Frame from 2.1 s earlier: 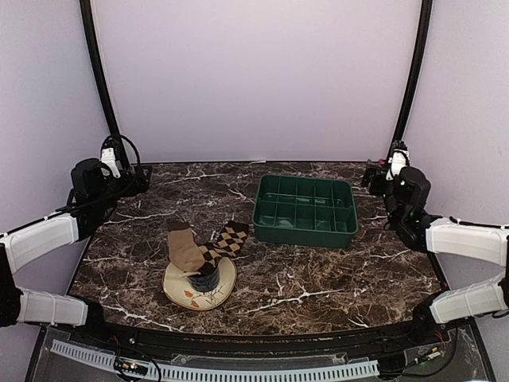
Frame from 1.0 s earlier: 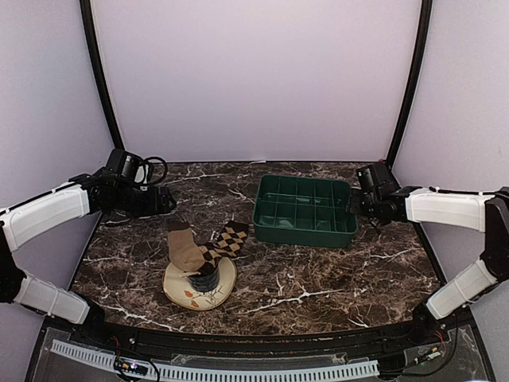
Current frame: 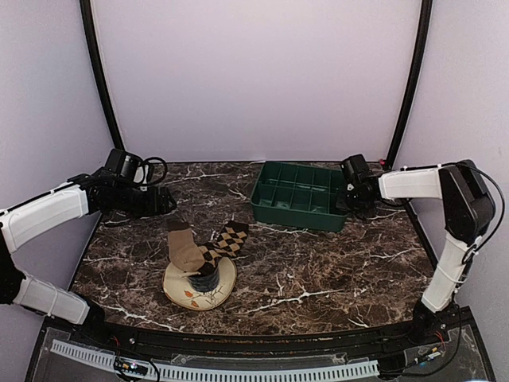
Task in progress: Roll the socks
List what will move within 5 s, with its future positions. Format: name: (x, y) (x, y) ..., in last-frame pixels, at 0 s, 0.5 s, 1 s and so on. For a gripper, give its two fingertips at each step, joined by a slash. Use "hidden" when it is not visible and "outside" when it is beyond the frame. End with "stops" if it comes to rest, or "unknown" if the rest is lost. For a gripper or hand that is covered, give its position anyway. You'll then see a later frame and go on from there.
green divided tray: (301, 196) (298, 177) stops
tan ribbed sock: (185, 248) (185, 248) (185, 248) (185, 248) (185, 248) (185, 248) (185, 248) (185, 248) (184, 248) (182, 248) (176, 224)
robot's left gripper: (154, 210)/(177, 205) (155, 212)/(178, 208) (157, 214)/(179, 210) (153, 213)/(175, 208) (153, 249)/(173, 236) (155, 263)/(168, 242) (162, 265)/(168, 240) (169, 263)/(173, 243) (175, 259)/(177, 249) (173, 251)/(173, 249) (165, 233)/(166, 232)
robot's right gripper: (346, 205)/(346, 205) (338, 183)/(339, 183) (327, 170)/(338, 170) (321, 143)/(339, 141) (279, 191)/(299, 185) (254, 221)/(273, 213) (253, 220)/(273, 213) stops

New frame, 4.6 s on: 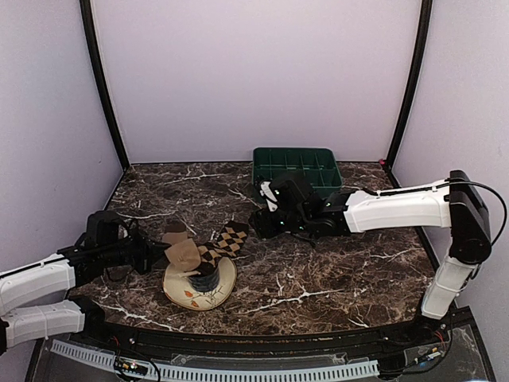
tan ribbed sock: (181, 248) (174, 216) (197, 191) (270, 177) (310, 224) (318, 242) (306, 247) (298, 248) (294, 248) (288, 246) (286, 244)
robot's left gripper: (170, 248)/(170, 246) (162, 222)/(163, 220) (188, 140)/(188, 139) (271, 156)/(271, 155) (321, 213)/(321, 212) (323, 231)/(321, 222) (308, 232)/(308, 226) (302, 234)/(301, 228) (300, 233)/(300, 227) (293, 232)/(292, 225) (282, 230)/(281, 221)
robot's right gripper: (249, 222)/(269, 214) (250, 222)/(270, 214) (265, 210)/(287, 204) (320, 192)/(343, 195) (367, 200)/(387, 211) (370, 205)/(389, 216) (363, 215)/(382, 224) (327, 238)/(342, 244) (302, 246)/(315, 252) (298, 247)/(308, 251) (305, 251)/(314, 253)

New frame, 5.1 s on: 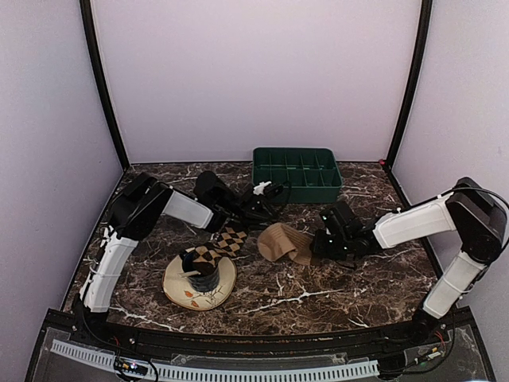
tan ribbed sock: (286, 244) (291, 250) (296, 252) (304, 250) stops
brown argyle sock: (219, 247) (219, 247) (219, 247) (219, 247) (219, 247) (219, 247) (219, 247) (219, 247) (215, 246) (210, 245) (206, 244)
cream patterned plate: (200, 282) (200, 282) (200, 282) (200, 282) (200, 282) (200, 282) (200, 282) (200, 282) (194, 280) (189, 278) (183, 276)
dark blue cup: (202, 272) (202, 272) (202, 272) (202, 272) (202, 272) (202, 272) (202, 272) (202, 272) (196, 270) (190, 268) (184, 266)
wooden stirrer: (190, 274) (190, 274) (190, 274) (190, 274) (190, 274) (190, 274) (190, 274) (190, 274) (184, 272) (178, 269) (171, 267)
robot's left gripper: (279, 229)/(278, 221) (274, 227)/(273, 218) (265, 216)/(264, 208) (264, 209)/(262, 202) (224, 127)/(220, 118) (198, 172)/(209, 170) (182, 170)/(194, 169) (182, 175)/(193, 175) (182, 179)/(194, 179) (182, 179)/(194, 179) (174, 181)/(186, 181)
robot's right gripper: (313, 248)/(321, 250) (327, 243)/(335, 245) (333, 241)/(343, 244) (338, 235)/(350, 237) (333, 217)/(348, 218) (298, 226)/(314, 224) (268, 251)/(279, 248) (262, 256)/(272, 254) (263, 241)/(265, 240) (251, 226)/(258, 226) (255, 245)/(267, 243)

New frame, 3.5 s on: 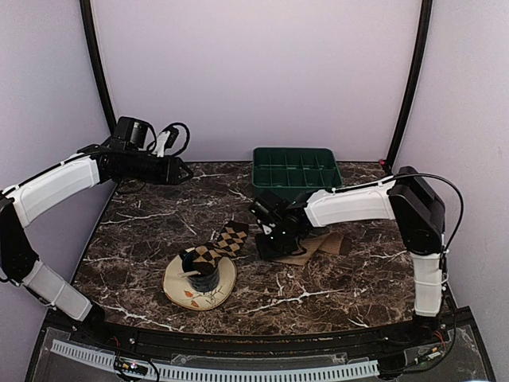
brown argyle sock: (219, 247) (214, 246) (210, 245) (206, 244) (202, 243) (197, 241) (193, 240) (189, 239) (185, 238) (180, 237) (176, 236)
cream patterned plate: (200, 282) (194, 280) (188, 278) (183, 275) (177, 273) (171, 271) (166, 269) (160, 267) (154, 265) (149, 263) (143, 261)
dark blue cup: (202, 272) (196, 270) (190, 268) (184, 266) (178, 264) (172, 262) (166, 260) (160, 258) (154, 255) (148, 253) (142, 251)
wooden stirrer: (190, 274) (184, 271) (177, 269) (171, 267) (165, 264) (158, 262) (152, 259) (146, 257) (139, 255) (133, 252) (127, 250)
robot's left gripper: (182, 175)/(193, 175) (182, 179)/(194, 179) (182, 179)/(194, 179) (174, 180)/(186, 181) (164, 188)/(177, 189) (161, 189)/(175, 190) (160, 189)/(174, 190) (155, 188)/(170, 188) (137, 177)/(154, 176) (130, 178)/(148, 176) (129, 179)/(148, 176)
robot's right gripper: (262, 256)/(272, 254) (263, 241)/(265, 240) (251, 226)/(258, 226) (255, 245)/(267, 243) (246, 278)/(252, 275) (237, 288)/(241, 285) (233, 293)/(237, 291) (218, 286)/(221, 284) (195, 273)/(199, 272) (175, 271)/(178, 270) (172, 268)/(179, 266)

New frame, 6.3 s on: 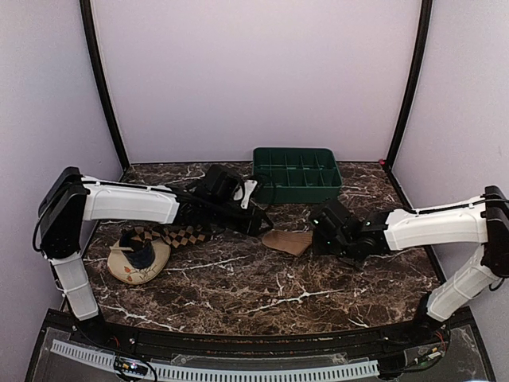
tan ribbed sock: (305, 243) (305, 242) (305, 242) (300, 241) (281, 254) (262, 264) (254, 267) stops
robot's left gripper: (260, 223)/(272, 226) (269, 238)/(279, 240) (269, 237)/(279, 239) (261, 230)/(273, 232) (254, 222)/(267, 225) (258, 222)/(271, 228) (252, 206)/(268, 213) (218, 199)/(237, 202) (202, 199)/(222, 200) (197, 197)/(217, 199) (195, 196)/(215, 197)
robot's right gripper: (318, 238)/(325, 238) (333, 240)/(339, 241) (336, 244)/(342, 245) (329, 250)/(335, 250) (301, 283)/(308, 283) (257, 309)/(264, 307) (236, 307)/(250, 297) (260, 314)/(271, 296) (265, 324)/(271, 302) (264, 323)/(267, 301) (263, 313)/(264, 301)

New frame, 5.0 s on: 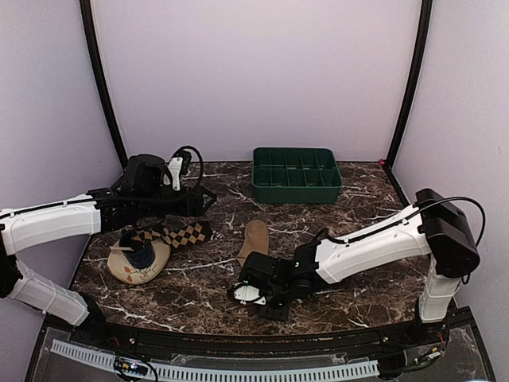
tan ribbed sock: (255, 265) (257, 267) (242, 285) (237, 283) (241, 271) (244, 270) stops
robot's left gripper: (194, 196)/(215, 197) (193, 196)/(213, 197) (185, 199)/(205, 200) (183, 197)/(204, 198) (191, 195)/(212, 196) (197, 202)/(217, 203) (200, 203)/(219, 204) (205, 218)/(223, 223) (178, 207)/(195, 206) (169, 209)/(186, 208) (171, 209)/(187, 207)
robot's right gripper: (262, 312)/(264, 302) (259, 315)/(259, 314) (228, 318)/(228, 318) (226, 286)/(226, 285) (247, 252)/(247, 252) (257, 252)/(257, 252) (263, 249)/(271, 243) (264, 247)/(272, 238) (235, 292)/(242, 279) (231, 289)/(237, 276) (232, 281)/(239, 270)

